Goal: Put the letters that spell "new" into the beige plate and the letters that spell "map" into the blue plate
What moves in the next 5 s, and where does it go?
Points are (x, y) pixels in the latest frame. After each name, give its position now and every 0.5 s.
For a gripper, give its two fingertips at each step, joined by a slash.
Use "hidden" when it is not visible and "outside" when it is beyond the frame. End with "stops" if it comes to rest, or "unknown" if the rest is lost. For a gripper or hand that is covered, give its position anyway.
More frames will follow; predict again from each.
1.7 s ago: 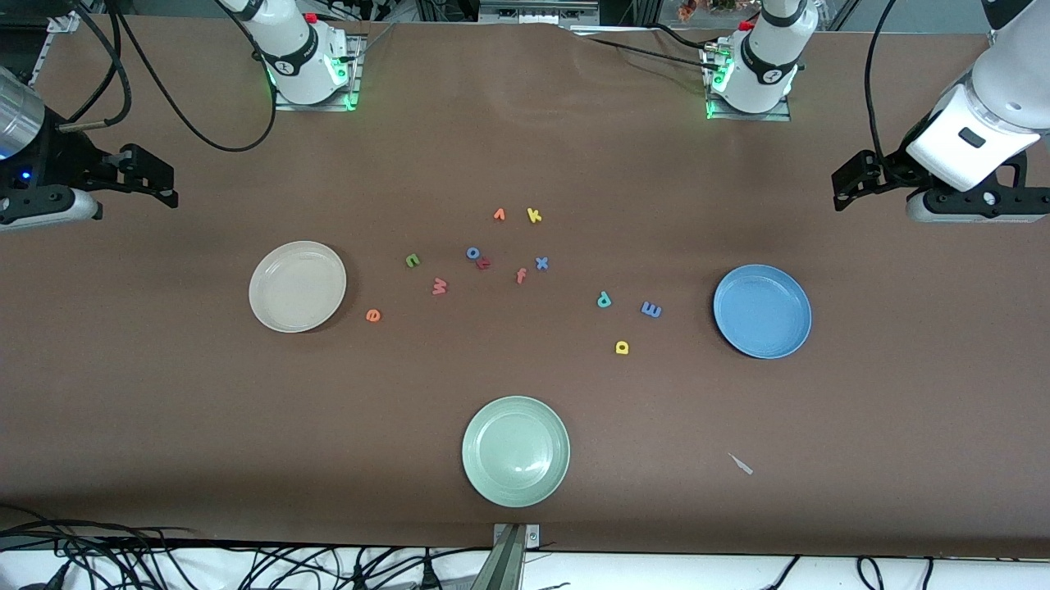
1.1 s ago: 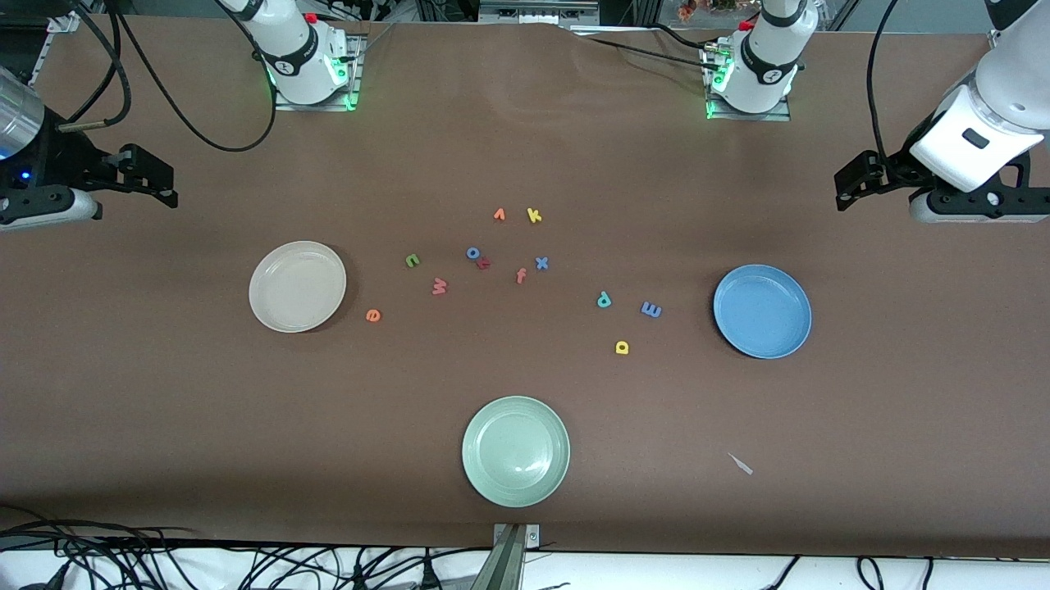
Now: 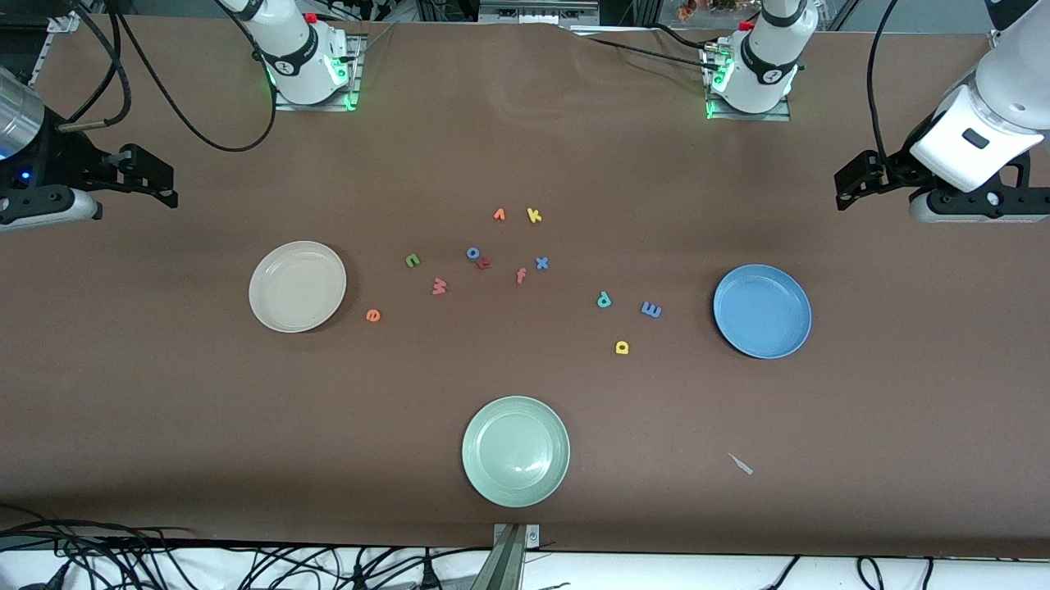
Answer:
robot's left gripper: (841, 203)/(907, 204) (841, 203)/(907, 204) (841, 203)/(907, 204) (840, 203)/(907, 203) (836, 204)/(903, 204) (820, 203)/(885, 205) (754, 234)/(811, 239) (684, 293)/(731, 282) (638, 316)/(671, 289) (636, 321)/(656, 296) (647, 317)/(654, 308)
robot's right gripper: (105, 213)/(174, 203) (105, 213)/(174, 203) (105, 213)/(174, 203) (105, 213)/(174, 203) (105, 214)/(173, 203) (100, 213)/(169, 203) (120, 219)/(187, 207) (206, 258)/(266, 245) (290, 297)/(341, 289) (328, 308)/(372, 303) (354, 313)/(394, 309)

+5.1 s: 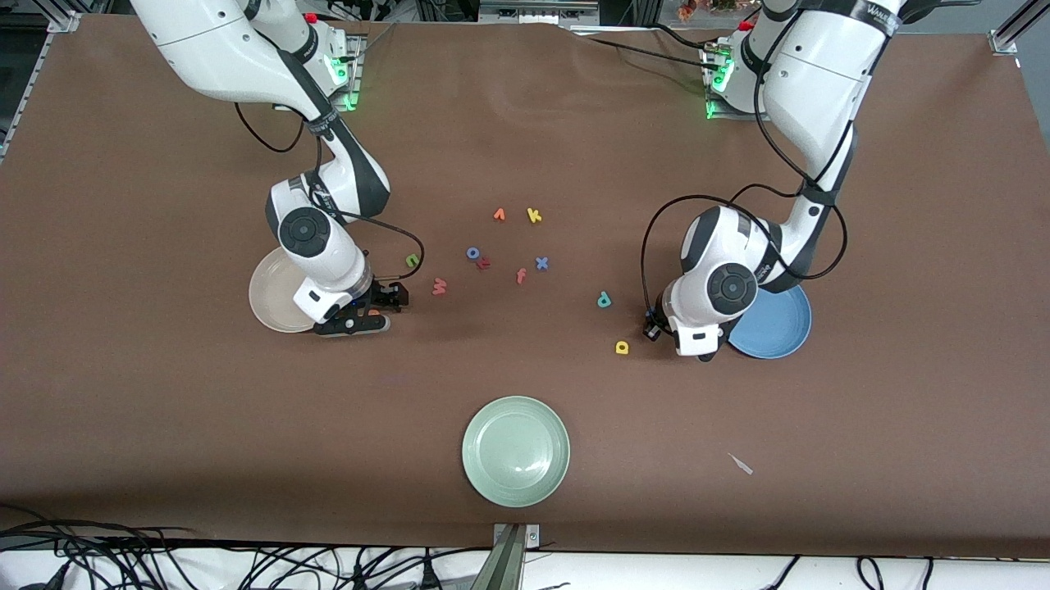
robot's left gripper: (649, 319)/(656, 309) (689, 314)/(697, 305) (749, 317)/(769, 304) (685, 310)/(722, 289) (602, 291)/(640, 273) (588, 299)/(627, 286) (588, 300)/(618, 290) (599, 299)/(611, 295) (612, 304)/(624, 300) (693, 302)/(707, 300) (738, 306)/(763, 307)
robot's right gripper: (356, 312)/(396, 308) (362, 313)/(394, 310) (363, 316)/(388, 313) (367, 317)/(380, 315) (356, 319)/(369, 317) (294, 294)/(308, 292) (314, 272)/(352, 267) (377, 264)/(413, 257) (391, 269)/(425, 260) (398, 262)/(426, 254) (404, 261)/(421, 256)

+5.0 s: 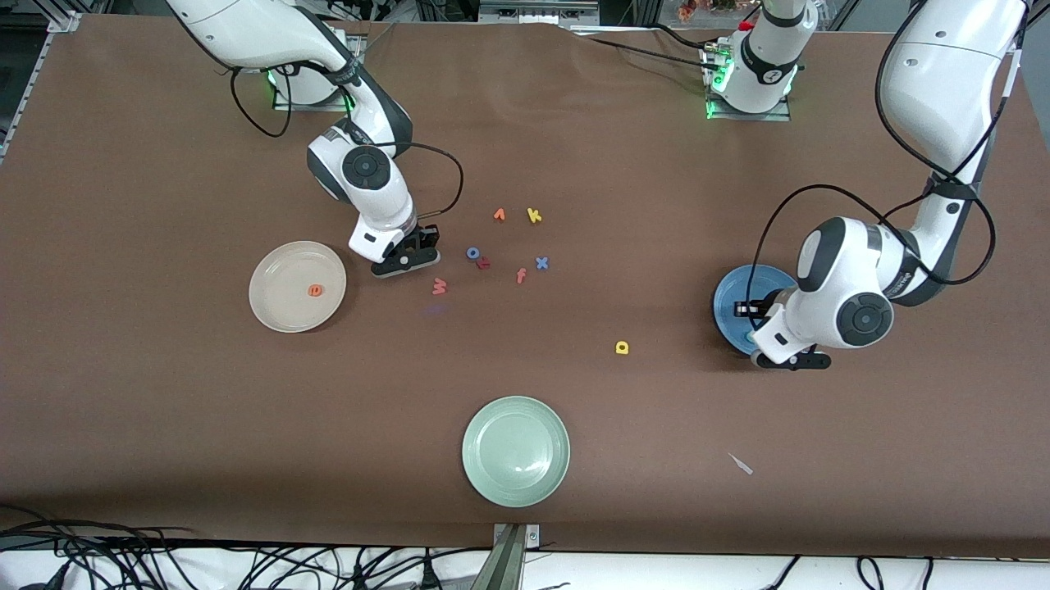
red letter w: (438, 285) (438, 285) (438, 285) (438, 285) hidden hidden hidden hidden hidden (297, 285) (297, 285)
yellow letter a: (622, 347) (622, 347) (622, 347) hidden hidden hidden hidden hidden hidden hidden (748, 328)
robot's left gripper: (740, 306)/(763, 307) (701, 308)/(746, 313) (630, 333)/(673, 345) (604, 336)/(646, 350) (610, 341)/(640, 352) (622, 352)/(634, 356) (691, 333)/(705, 337) (740, 315)/(761, 322) (727, 312)/(772, 327) (764, 301)/(820, 315) (830, 270)/(901, 280)
robot's right gripper: (404, 261)/(422, 256) (394, 268)/(405, 265) (299, 285)/(315, 279) (332, 281)/(361, 273) (408, 302)/(436, 298) (424, 299)/(452, 296) (429, 291)/(448, 290) (396, 298)/(409, 296) (293, 281)/(309, 277) (230, 243)/(283, 237) (175, 197)/(240, 192)

